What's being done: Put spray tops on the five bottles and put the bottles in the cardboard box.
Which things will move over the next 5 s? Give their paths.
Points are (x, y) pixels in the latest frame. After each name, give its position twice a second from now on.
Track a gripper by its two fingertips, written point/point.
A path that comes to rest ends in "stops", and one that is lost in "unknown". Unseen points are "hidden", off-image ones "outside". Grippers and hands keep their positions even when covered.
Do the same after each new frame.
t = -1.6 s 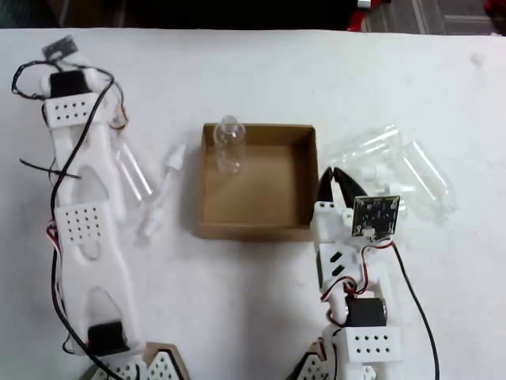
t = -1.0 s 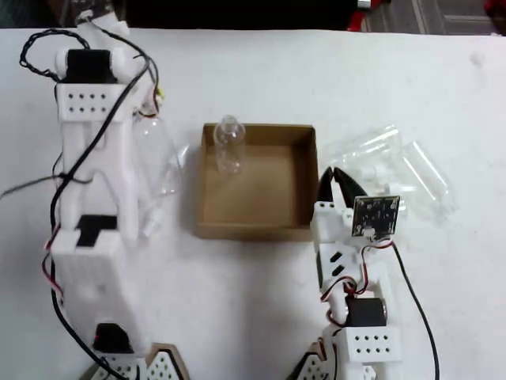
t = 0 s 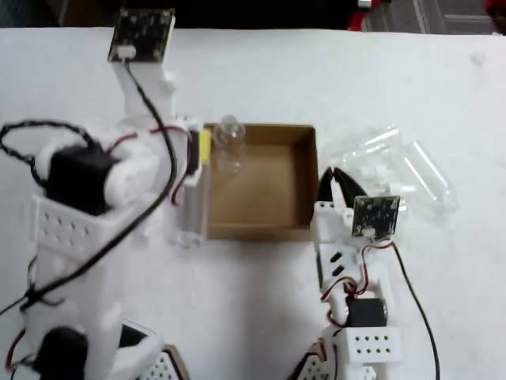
clear plastic bottle: (191, 198) (235, 169) (262, 147) (260, 138) (254, 138) (252, 142) (254, 142) stops
left gripper: (182, 152)/(201, 150) (224, 122)/(244, 125) (257, 101)/(276, 106) (264, 96)/(280, 101) (255, 99)/(270, 104) (251, 107)/(266, 111) (253, 107)/(269, 111) (254, 109)/(270, 113) (249, 91)/(275, 97) (216, 96)/(247, 98) (141, 133)/(172, 124)
right gripper: (330, 166)/(335, 166) (336, 165)/(341, 166) (340, 165)/(345, 165) stops

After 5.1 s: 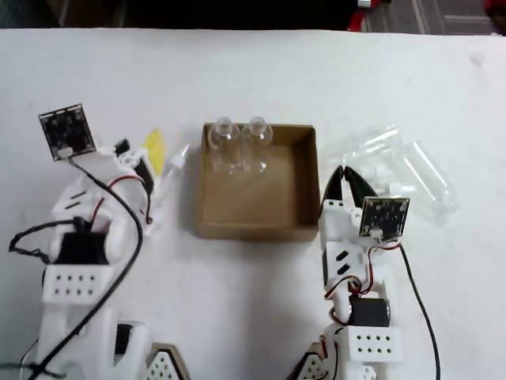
clear plastic bottle: (427, 179) (427, 179) (427, 179) (427, 179) (427, 179) (427, 179) (427, 179) (421, 171) (414, 169) (412, 169) (410, 168)
left gripper: (126, 140)/(157, 129) (129, 146)/(160, 137) (133, 152)/(163, 145) (136, 158)/(167, 154) stops
right gripper: (341, 165)/(346, 165) (340, 163)/(346, 164) (339, 162)/(345, 162) (338, 161)/(345, 161) (406, 187)/(425, 190) (442, 210)/(466, 205) (441, 218)/(465, 207) (429, 209)/(451, 199) (422, 206)/(442, 197) (420, 203)/(435, 197) (417, 203)/(432, 196)

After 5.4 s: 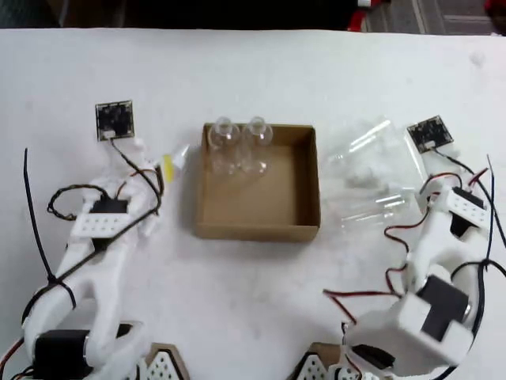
clear plastic bottle: (414, 166) (431, 127) (302, 172) (241, 188) (235, 192) (237, 204) (259, 198) (310, 182) (299, 160) (299, 150) (299, 149)
clear plastic bottle: (361, 142) (371, 156) (372, 155) (372, 155) (372, 155) (372, 155) (372, 155) (372, 155) hidden (372, 155) (372, 155)
left gripper: (137, 160)/(167, 155) (138, 155)/(173, 151) (155, 168)/(206, 172) (178, 175)/(234, 191) (180, 170)/(235, 188) (179, 169)/(234, 186) (172, 168)/(225, 183) (116, 154)/(161, 149) (122, 154)/(153, 149) stops
right gripper: (421, 202)/(435, 196) (436, 177)/(451, 171) (322, 206)/(334, 194) (270, 216)/(280, 202) (264, 222)/(275, 207) (270, 230)/(281, 215) (291, 226)/(302, 210) (330, 188)/(335, 173) (308, 162)/(316, 150) (306, 151)/(315, 139) (304, 148)/(314, 137)

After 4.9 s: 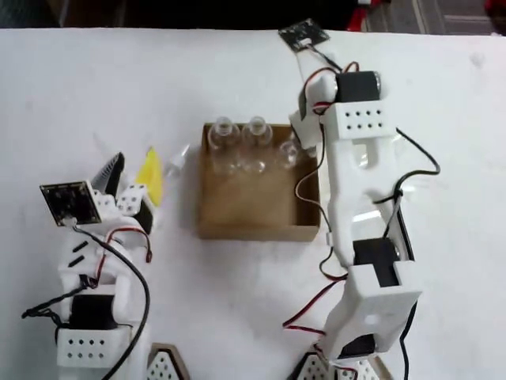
clear plastic bottle: (372, 155) (372, 155) (372, 155) (372, 155) (372, 155) (372, 155) (372, 155) (372, 155) (372, 155) (376, 157) (385, 170)
white spray top: (391, 188) (391, 188) (391, 188) (391, 188) (391, 188) (391, 188) (391, 188) (391, 188) hidden hidden (397, 198)
right gripper: (304, 148)/(315, 137) (301, 148)/(313, 138) (291, 146)/(308, 136) (307, 136)/(329, 126) (363, 130)/(388, 123) (425, 149)/(449, 140) (453, 167)/(475, 153) (393, 166)/(408, 147) (364, 169)/(372, 147) (357, 174)/(361, 151) (356, 180)/(360, 158)

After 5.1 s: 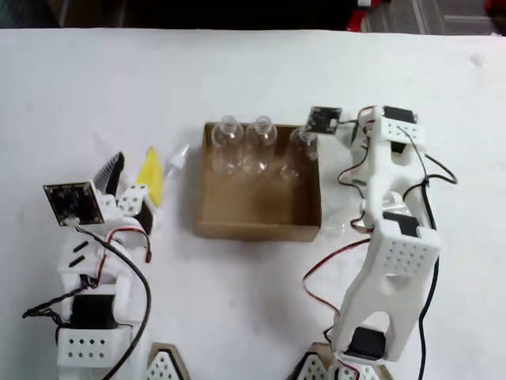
clear plastic bottle: (300, 154) (301, 154) (301, 154) (301, 154) (301, 154) (301, 154) (286, 152) stops
clear plastic bottle: (387, 174) (407, 191) (417, 198) (427, 200) stops
clear plastic bottle: (369, 218) (368, 232) (368, 237) stops
white spray top: (360, 190) (372, 198) (377, 201) hidden hidden (383, 203) (383, 203) hidden (383, 203) stops
white spray top: (397, 198) hidden hidden hidden (411, 215) (411, 215) (411, 215) (411, 215) hidden hidden hidden
right gripper: (357, 181)/(362, 159) (379, 194)/(387, 171) (385, 194)/(396, 171) (368, 188)/(381, 167) (373, 154)/(388, 139) (338, 148)/(357, 135) (321, 147)/(340, 134) (371, 141)/(391, 129) (383, 175)/(397, 157) (382, 188)/(394, 170) (390, 190)/(398, 175)

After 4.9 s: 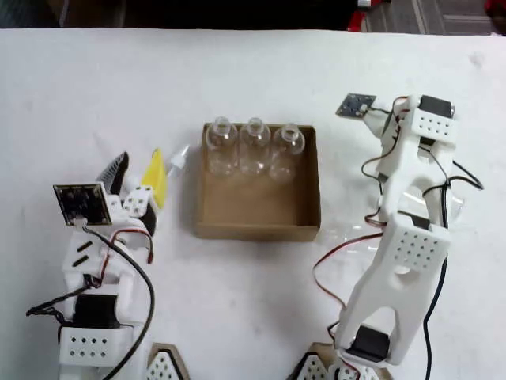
clear plastic bottle: (427, 199) (434, 194) (440, 189) (399, 182) (327, 173) (255, 165) (230, 186) (230, 183) (230, 189) (230, 195) (232, 196)
right gripper: (388, 191)/(396, 176) (395, 185)/(403, 171) (403, 180)/(411, 166) (364, 169)/(374, 156) (294, 154)/(307, 144) (224, 140)/(241, 131) (204, 161)/(220, 151) (205, 154)/(221, 146) (207, 162)/(222, 154) (210, 170)/(226, 162) (214, 173)/(242, 155)

